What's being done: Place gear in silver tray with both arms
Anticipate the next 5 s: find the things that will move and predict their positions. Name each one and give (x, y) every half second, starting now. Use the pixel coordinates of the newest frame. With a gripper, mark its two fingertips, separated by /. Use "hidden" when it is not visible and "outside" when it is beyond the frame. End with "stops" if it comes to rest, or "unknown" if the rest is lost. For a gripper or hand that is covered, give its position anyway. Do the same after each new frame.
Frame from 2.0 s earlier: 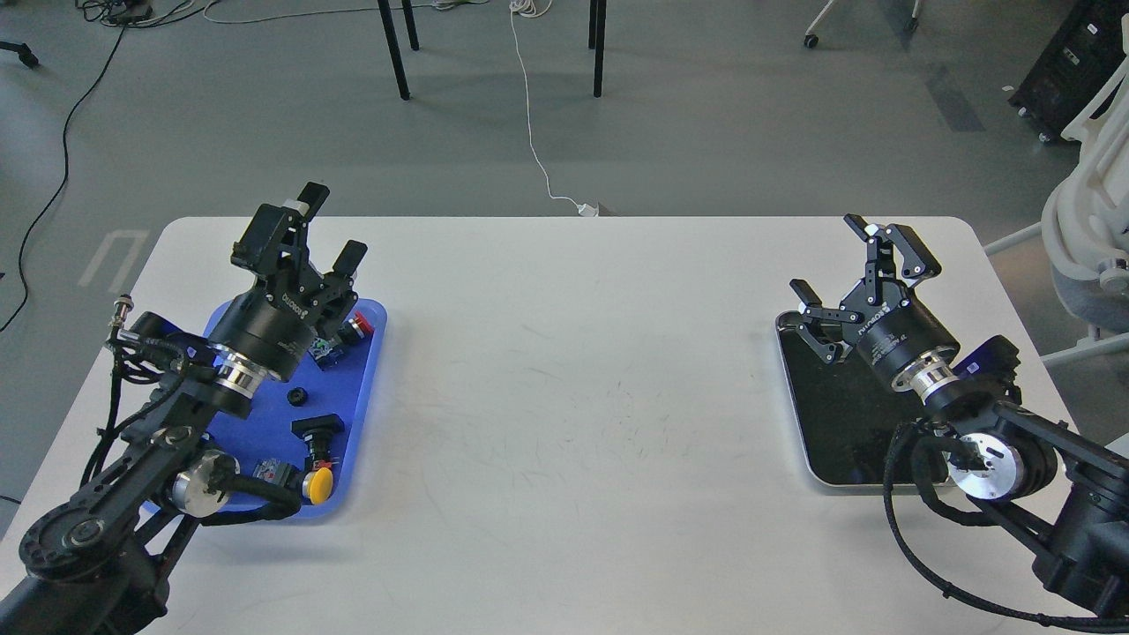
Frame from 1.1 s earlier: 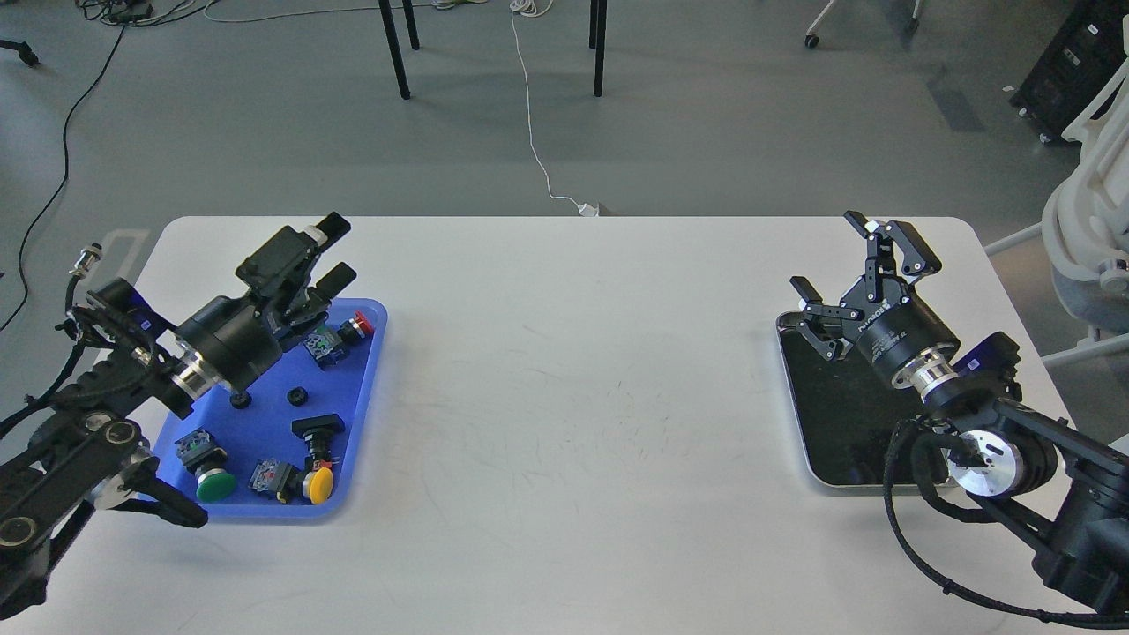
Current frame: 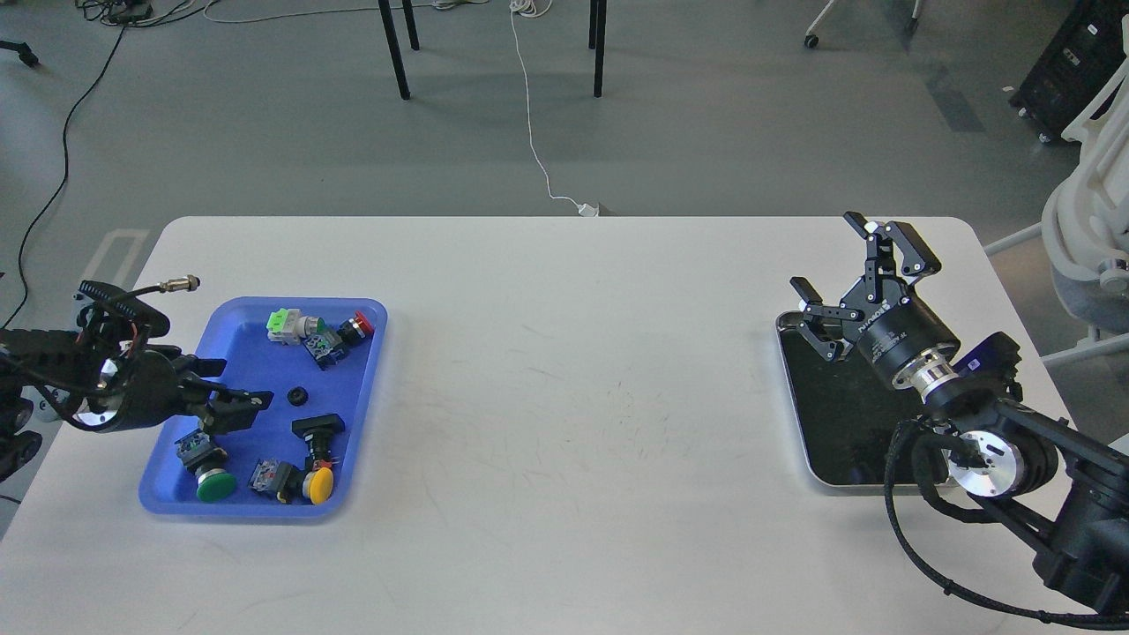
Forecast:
robot's left gripper: (269, 398)/(230, 374) (261, 405)/(227, 386) (247, 403)/(242, 400) (263, 333)/(257, 329) (458, 304)/(453, 298) (598, 398)/(595, 390) (656, 439)/(652, 430) (643, 445)/(639, 436) (625, 437)/(620, 426) (635, 457)/(612, 400) (571, 316)/(527, 293)
robot's right gripper: (848, 215)/(797, 275) (847, 215)/(797, 274) (848, 214)/(797, 273) (847, 214)/(797, 273) (822, 130)/(774, 198) (769, 10)/(732, 94) (760, 27)/(727, 109) (761, 32)/(727, 112) (766, 31)/(733, 111) (769, 32)/(736, 112) (809, 81)/(777, 156)

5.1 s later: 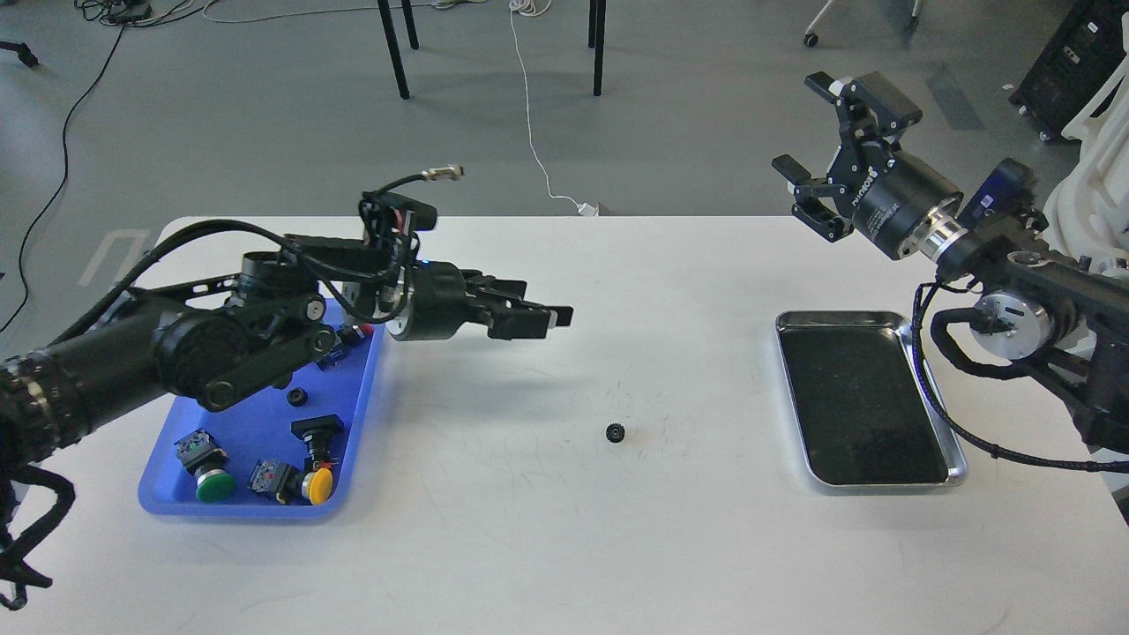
robot's left gripper: (531, 260)/(489, 261) (306, 125)/(340, 186) (271, 116)/(318, 179) (272, 116)/(319, 178) (272, 116)/(319, 178) (277, 118)/(324, 180) (277, 118)/(323, 180) (281, 117)/(328, 179) stops
robot's right gripper: (797, 100)/(771, 173) (638, 294)/(683, 291) (582, 432)/(605, 375) (589, 461)/(604, 416) (597, 461)/(611, 417) (601, 445)/(606, 430) (609, 440)/(613, 428) (674, 343)/(680, 332) (838, 349)/(846, 339) (823, 358)/(835, 345) (769, 329)/(811, 293)

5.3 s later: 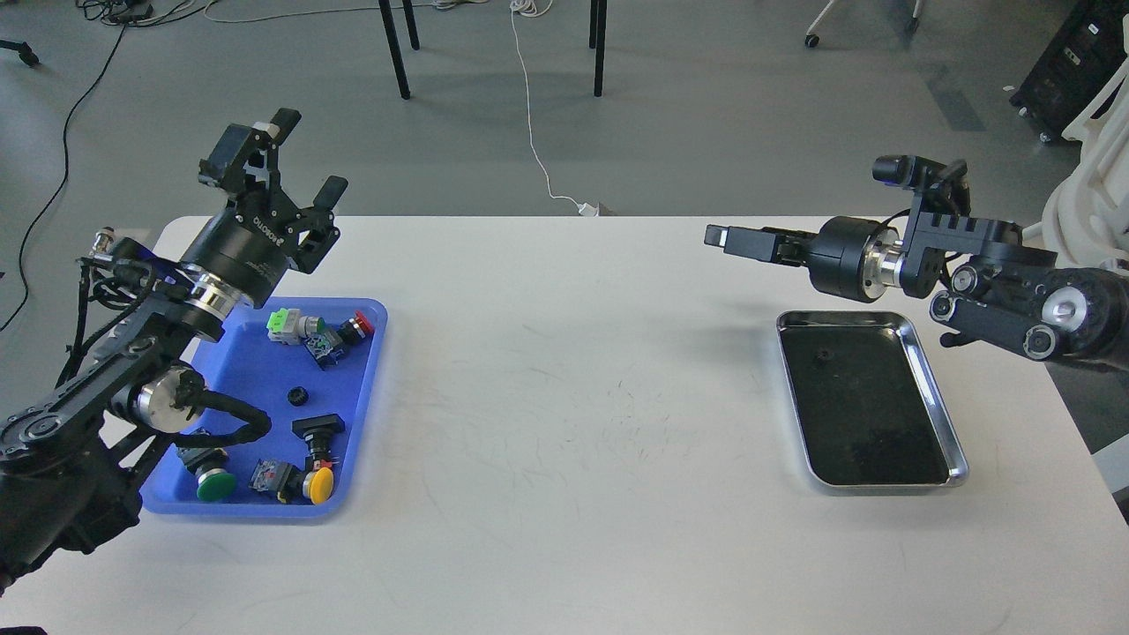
robot's left gripper: (290, 118)/(338, 180) (392, 283)/(354, 286) (332, 381)/(285, 352) (355, 406)/(312, 382) (340, 387)/(298, 364) (316, 408)/(282, 389) (302, 400)/(296, 397) (320, 351)/(314, 347) (468, 301)/(463, 293) (629, 381)/(626, 372) (615, 415)/(613, 406)
robot's right gripper: (706, 217)/(745, 235) (755, 216)/(733, 275) (758, 217)/(735, 276) (763, 214)/(740, 273) (773, 213)/(750, 272) (772, 214)/(749, 273) (773, 214)/(750, 273) (777, 207)/(753, 267) (796, 198)/(771, 258) (807, 124)/(777, 189) (704, 45)/(691, 118)

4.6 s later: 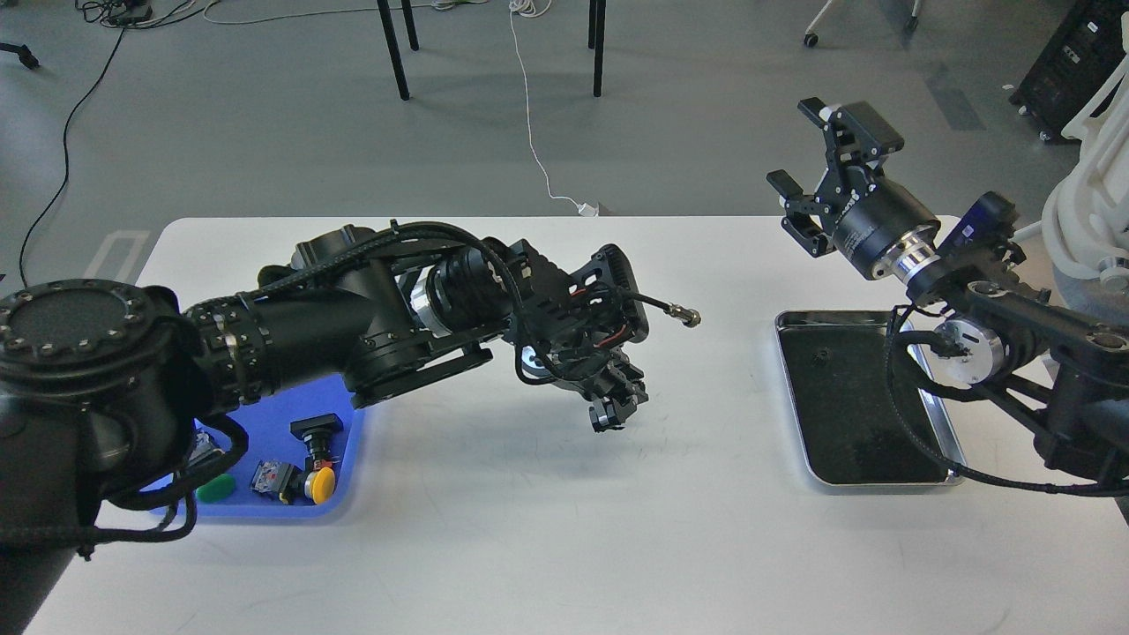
robot's left gripper: (640, 401)/(638, 392) (613, 415)/(611, 405) (621, 436)/(617, 424) (629, 470)/(608, 408) (613, 321)/(569, 310) (310, 177)/(352, 239) (222, 215)/(279, 271) stops
robot's right gripper: (796, 80)/(766, 149) (696, 53)/(685, 125) (697, 62)/(687, 133) (706, 72)/(695, 143) (767, 121)/(758, 187) (678, 305)/(716, 313) (602, 443)/(633, 392) (592, 473)/(610, 429) (602, 470)/(615, 435) (614, 458)/(618, 446) (625, 395)/(629, 386)

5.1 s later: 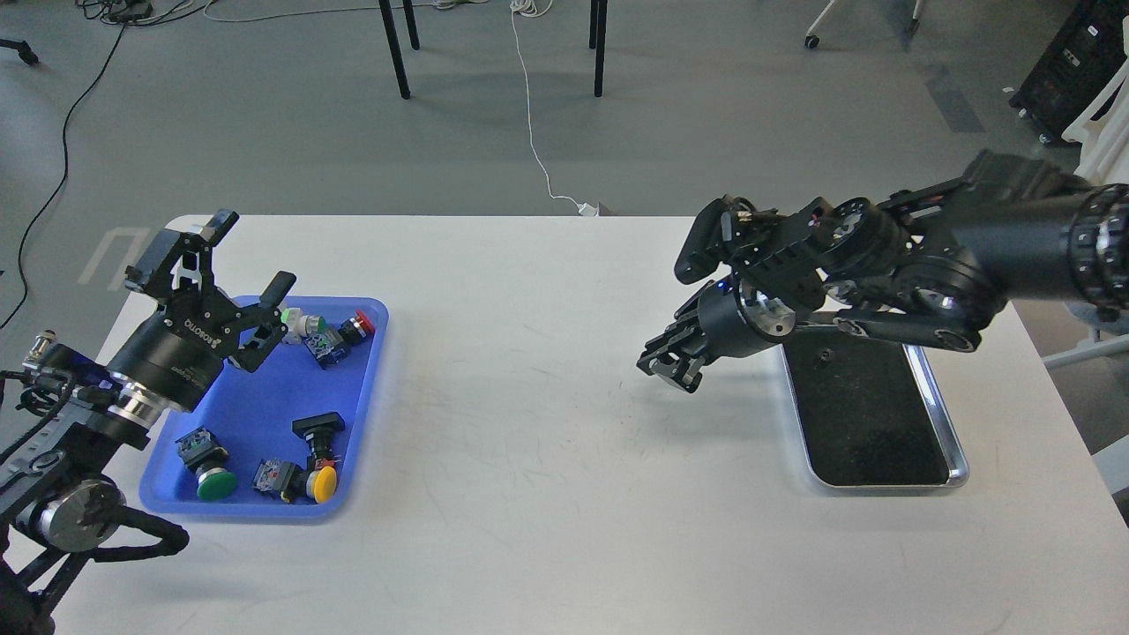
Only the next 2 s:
robot's left gripper: (230, 218)/(287, 274) (240, 214)/(298, 270) (242, 214)/(299, 270) (243, 217)/(301, 273) (262, 226)/(318, 280)
robot's right gripper: (657, 362)/(661, 353) (853, 388)/(860, 380) (860, 420)/(874, 404) (816, 394)/(856, 357) (730, 180)/(736, 233)

